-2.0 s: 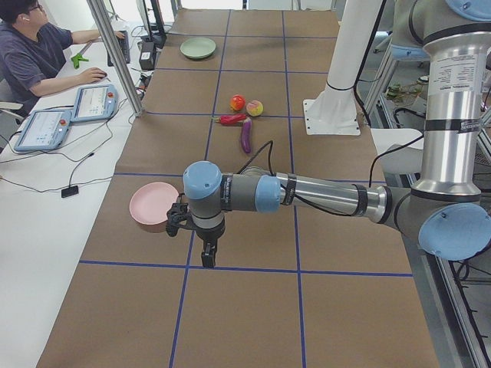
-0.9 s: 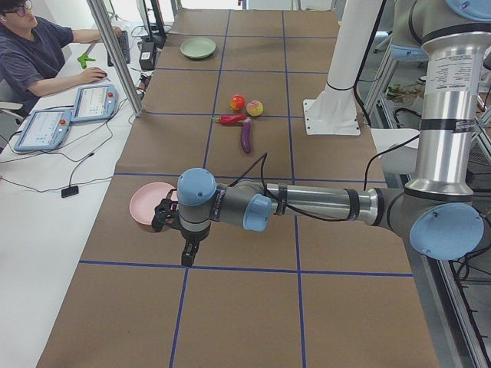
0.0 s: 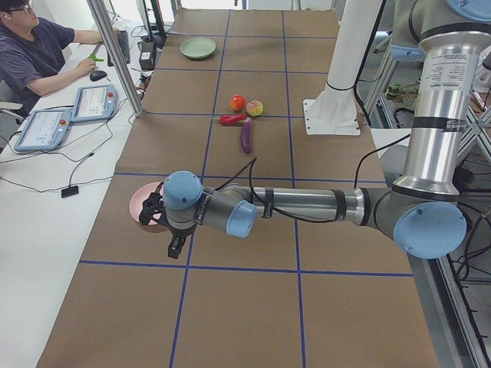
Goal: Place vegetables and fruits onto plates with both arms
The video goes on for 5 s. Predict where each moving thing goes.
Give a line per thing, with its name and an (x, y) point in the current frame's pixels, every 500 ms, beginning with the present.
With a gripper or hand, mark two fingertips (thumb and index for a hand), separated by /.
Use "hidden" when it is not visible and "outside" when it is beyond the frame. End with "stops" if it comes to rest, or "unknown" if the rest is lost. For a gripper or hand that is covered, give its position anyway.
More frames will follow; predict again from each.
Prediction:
red round fruit: (238, 103) (238, 103) (238, 103) (238, 103) (238, 103) (238, 103) (235, 100) (230, 92) (218, 68) (211, 49) (209, 35)
hand on the left: (90, 60)/(95, 62) (89, 59)/(94, 62) (88, 59)/(94, 61) (91, 61)/(96, 63) (94, 65)/(101, 67) (97, 69)/(105, 72) (99, 70)/(107, 73) stops
hand on the right: (112, 37)/(119, 35) (75, 29)/(76, 25) (39, 21)/(33, 16) (49, 24)/(44, 19) (77, 29)/(77, 26) (105, 34)/(111, 33) (118, 37)/(125, 36) stops
robot's left gripper: (177, 252)/(188, 225) (170, 242)/(182, 217) (168, 238)/(181, 213) stops
robot's right gripper: (235, 7)/(231, 0) (227, 16)/(222, 10) (222, 43)/(220, 36) (234, 73)/(232, 65) (234, 97)/(234, 86) (234, 107)/(233, 96) (237, 110)/(236, 100) (228, 100)/(228, 90) (214, 75)/(213, 66) (211, 50)/(209, 42) (209, 38)/(206, 32)

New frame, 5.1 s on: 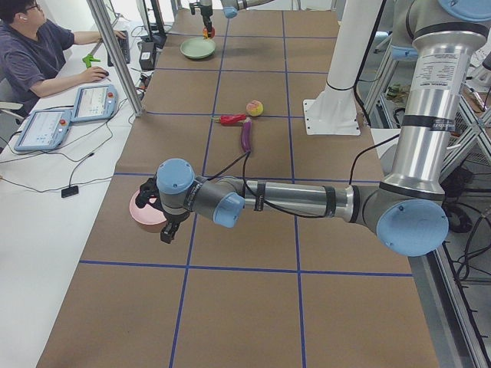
red round fruit: (209, 32) (205, 36) (203, 40) (202, 43) stops
hand on the right: (118, 37)/(126, 36) (118, 37)/(125, 36) (118, 37)/(125, 36) (118, 37)/(125, 36) (118, 37)/(125, 36) (118, 37)/(125, 36) (118, 37)/(125, 36) (118, 37)/(125, 36) (118, 37)/(125, 36) (88, 29)/(91, 25) (51, 20)/(49, 12)
robot's left gripper: (171, 237)/(184, 213) (171, 236)/(184, 212) (170, 235)/(183, 211) (169, 231)/(182, 207) (173, 188)/(181, 168) (193, 148)/(196, 132) (211, 126)/(211, 113) (225, 122)/(225, 110) (229, 123)/(230, 114) (229, 124)/(230, 117) (226, 121)/(227, 117)
robot's right gripper: (209, 38)/(206, 32) (207, 40)/(204, 34) (201, 48)/(199, 42) (199, 47)/(197, 40) stops

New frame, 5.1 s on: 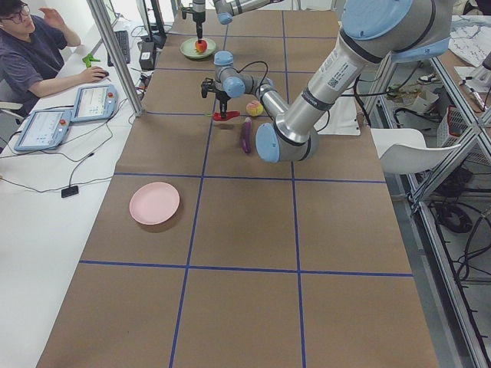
red chili pepper: (225, 116) (198, 117) (181, 147) (165, 177) (153, 203) (154, 212) stops
robot's left gripper: (223, 119)/(223, 115) (197, 120)/(198, 116) (170, 142)/(172, 138) (152, 183)/(156, 178) (150, 204)/(154, 199) (148, 209)/(158, 196) (150, 198)/(161, 181) stops
robot's right gripper: (199, 44)/(198, 37) (199, 46)/(198, 39) (198, 52)/(199, 46) (206, 58)/(208, 52) (220, 71)/(222, 63) (237, 85)/(239, 76) (255, 95)/(257, 86) (260, 105)/(262, 94) (258, 113)/(259, 102) (257, 114)/(258, 103) (250, 110)/(252, 100)

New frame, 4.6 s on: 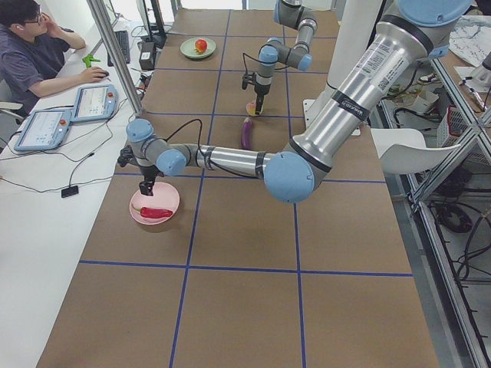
yellow-pink peach: (255, 108) (245, 101) (222, 83) (200, 64) (191, 52) (190, 46) stops
hand on the left: (100, 70)/(108, 73) (100, 70)/(108, 73) (100, 70)/(108, 73) (100, 70)/(108, 73) (100, 70)/(108, 73) (100, 70)/(108, 73) (99, 69)/(107, 72) (97, 69)/(105, 72) (88, 65)/(94, 66) (73, 57)/(72, 54) (70, 57)/(68, 53)
hand on the right: (44, 25)/(40, 16) (44, 25)/(41, 17) (61, 51)/(55, 49) (62, 61)/(56, 65) (63, 65)/(57, 71) (63, 63)/(58, 69) (64, 64)/(59, 70) (64, 66)/(61, 73) (62, 67)/(58, 75) (58, 67)/(53, 74) (58, 66)/(53, 74)
robot's left gripper: (151, 195)/(161, 177) (151, 195)/(161, 177) (152, 190)/(161, 173) (161, 169)/(167, 151) (174, 152)/(178, 135) (177, 146)/(181, 129) (193, 136)/(195, 118) (224, 127)/(225, 111) (238, 124)/(244, 110) (236, 131)/(249, 121) (241, 137)/(255, 128)
robot's right gripper: (256, 114)/(258, 103) (247, 108)/(249, 98) (221, 87)/(223, 78) (201, 68)/(201, 60) (191, 53)/(191, 46) (191, 47)/(191, 41) (191, 46)/(191, 38) (189, 43)/(189, 35) stops

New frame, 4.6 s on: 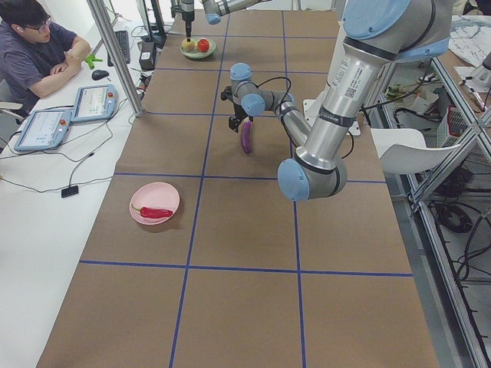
purple eggplant: (246, 135) (246, 135) (246, 135) (244, 134) (237, 131) (230, 128) (219, 130) (193, 151) (166, 171) (144, 190) (145, 192)
robot's left gripper: (237, 132)/(250, 122) (241, 138)/(256, 130) (240, 145)/(255, 137) (240, 144)/(254, 137) (245, 136)/(250, 132) (243, 131)/(248, 127) (219, 129)/(222, 124) (189, 151)/(190, 146) (157, 183)/(160, 178) (145, 191)/(149, 183) (142, 184)/(151, 167)

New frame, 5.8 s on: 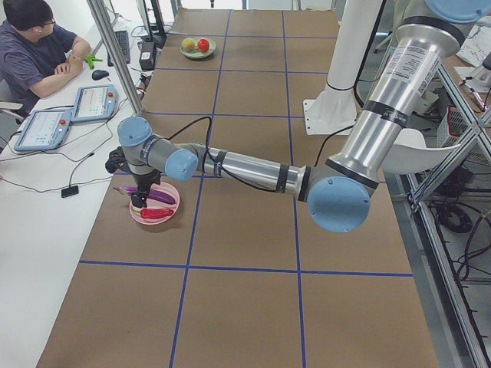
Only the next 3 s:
hand on the left: (71, 58)/(68, 54) (71, 58)/(68, 54) (74, 48)/(76, 48) (76, 41)/(83, 44) (77, 44)/(85, 48) stops
robot's left gripper: (144, 207)/(157, 186) (160, 252)/(175, 227) (218, 279)/(228, 251) (228, 274)/(238, 247) (219, 268)/(230, 241) stops
robot's right gripper: (212, 8)/(211, 1) (223, 4)/outside (233, 5)/outside (238, 5)/outside (242, 5)/outside (247, 7)/outside (248, 8)/(246, 1)

